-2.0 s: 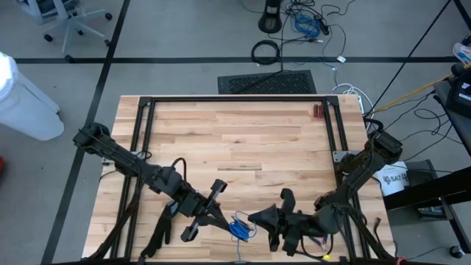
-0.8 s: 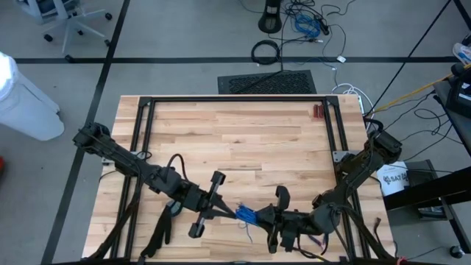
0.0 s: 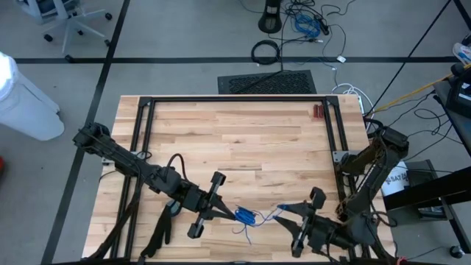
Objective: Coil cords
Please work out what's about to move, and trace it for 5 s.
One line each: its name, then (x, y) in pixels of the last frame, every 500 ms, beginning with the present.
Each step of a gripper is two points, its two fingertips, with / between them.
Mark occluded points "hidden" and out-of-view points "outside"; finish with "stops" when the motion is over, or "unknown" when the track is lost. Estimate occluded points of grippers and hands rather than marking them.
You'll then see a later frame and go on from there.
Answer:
blue cord on spool: (246, 216) (247, 215) (247, 214) (247, 214) (246, 214) (246, 214) (247, 213) (249, 210) (248, 208) (247, 202) (247, 198)
robot's left gripper: (235, 219)/(235, 219) (236, 217)/(236, 217) (236, 213)/(236, 213) (236, 215)/(236, 215) (236, 217)/(236, 217) (236, 217)/(236, 217) (236, 217)/(236, 217) (238, 213)/(238, 213) (238, 211)/(238, 211) (237, 207)/(237, 207) (238, 204)/(238, 204)
robot's right gripper: (273, 216)/(277, 206) (278, 224)/(281, 214) (249, 217)/(251, 208) (247, 221)/(248, 212) (253, 223)/(254, 214) (244, 224)/(245, 215) (252, 233)/(253, 223) (245, 213)/(246, 205) (249, 212)/(249, 212) (265, 224)/(265, 224) (278, 231)/(278, 231)

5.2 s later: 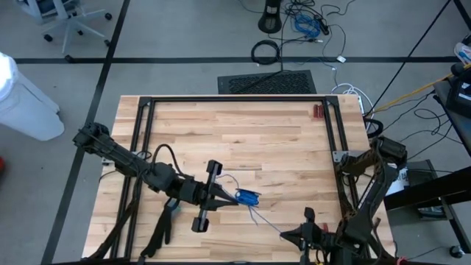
blue cord on spool: (247, 198) (243, 199) (240, 199) (237, 199) (238, 199) (239, 202) (238, 210) (238, 214) (238, 212) (237, 215) (235, 225)
robot's left gripper: (238, 204)/(238, 204) (234, 205)/(234, 205) (226, 209)/(226, 209) (228, 206)/(228, 206) (229, 205)/(229, 205) (230, 208)/(230, 208) (227, 218)/(227, 218) (228, 217)/(228, 217) (229, 213)/(229, 213) (228, 220)/(228, 220) (223, 235)/(223, 235)
robot's right gripper: (281, 235)/(281, 235) (286, 248)/(286, 248) (290, 250)/(290, 250) (271, 228)/(273, 222) (242, 211)/(246, 201) (239, 203)/(239, 202) (273, 232)/(273, 232) (290, 241)/(290, 241) (297, 241)/(297, 241) (270, 226)/(270, 226) (251, 233)/(251, 233)

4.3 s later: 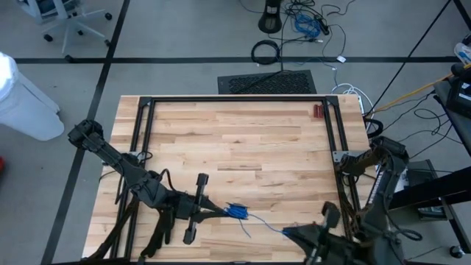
blue cord on spool: (238, 211) (236, 221) (235, 230) (232, 240) (228, 249) (224, 251) (224, 246) (225, 243) stops
robot's left gripper: (228, 215)/(228, 215) (225, 227)/(225, 227) (223, 236)/(223, 236) (224, 239)/(224, 239) (218, 249)/(218, 249) (214, 255)/(214, 255) (216, 246)/(216, 246) stops
robot's right gripper: (283, 230)/(283, 230) (259, 228)/(259, 228) (237, 231)/(237, 231) (222, 223)/(222, 223) (219, 221)/(218, 220) (240, 225)/(238, 219) (234, 251)/(234, 243) (213, 240)/(215, 231) (207, 231)/(208, 222) (215, 234)/(216, 229) (208, 226)/(209, 217)

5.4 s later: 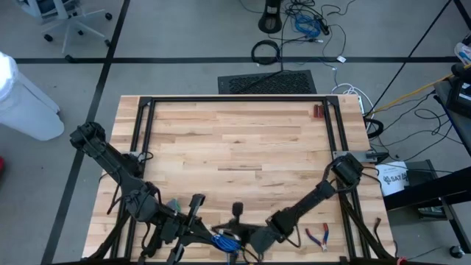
blue cord on spool: (227, 242) (220, 250) (218, 253) (221, 250) (220, 251) (221, 252) (222, 251) (223, 247) (224, 245) (226, 242) (226, 249)
robot's left gripper: (216, 244)/(216, 244) (214, 248)/(214, 248) (204, 260)/(204, 260) (212, 249)/(212, 249) (211, 253)/(211, 253) (211, 254)/(211, 254) (213, 251)/(213, 251) (213, 248)/(213, 248) (211, 252)/(211, 252) (216, 245)/(216, 245) (214, 251)/(214, 251)
robot's right gripper: (211, 228)/(211, 228) (238, 251)/(238, 251) (268, 253)/(268, 253) (258, 261)/(258, 261) (232, 248)/(232, 248) (217, 238)/(217, 238) (218, 242)/(218, 242) (237, 259)/(237, 259) (241, 245)/(241, 245) (245, 248)/(245, 248) (241, 253)/(241, 253)

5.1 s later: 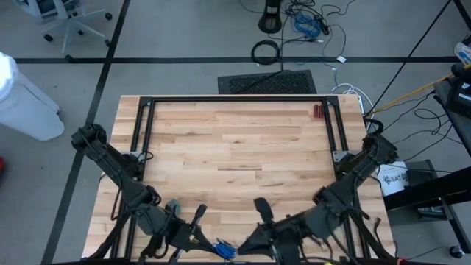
blue cord on spool: (226, 250) (226, 252) (227, 253) (226, 255) (223, 258) (219, 262) (224, 256) (224, 254) (229, 248) stops
robot's left gripper: (215, 251)/(215, 251) (216, 253)/(216, 253) (216, 255)/(216, 255) (215, 256)/(215, 256) (213, 260)/(213, 260) (210, 264)/(210, 264) (213, 259)/(213, 259) (215, 255)/(215, 255) (218, 250)/(218, 250) stops
robot's right gripper: (238, 252)/(238, 252) (223, 243)/(223, 243) (221, 239)/(221, 239) (216, 238)/(216, 238) (214, 235)/(214, 234) (216, 235)/(211, 228) (232, 228)/(230, 220) (249, 252)/(250, 243) (246, 253)/(246, 252) stops

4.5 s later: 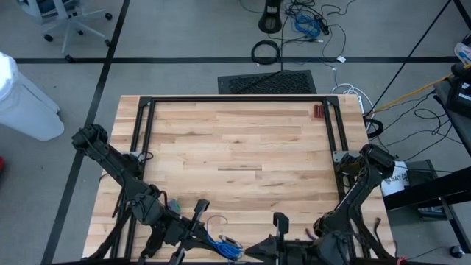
blue cord on spool: (229, 248) (228, 247) (228, 247) (228, 244) (229, 242) (229, 242) (229, 242) (229, 242) (229, 240) (228, 237) (226, 235)
robot's left gripper: (218, 250)/(218, 250) (218, 250)/(218, 250) (217, 249)/(217, 249) (219, 247)/(219, 247) (220, 245)/(220, 245) (219, 245)/(219, 245) (219, 245)/(219, 245) (219, 245)/(219, 245) (220, 243)/(220, 243) (219, 241)/(219, 241) (216, 239)/(216, 239)
robot's right gripper: (244, 252)/(244, 252) (245, 249)/(245, 249) (244, 240)/(245, 236) (226, 229)/(228, 217) (216, 223)/(218, 211) (218, 220)/(218, 219) (217, 223)/(218, 214) (218, 218)/(218, 218) (235, 231)/(235, 231) (251, 238)/(251, 238) (264, 245)/(264, 245)

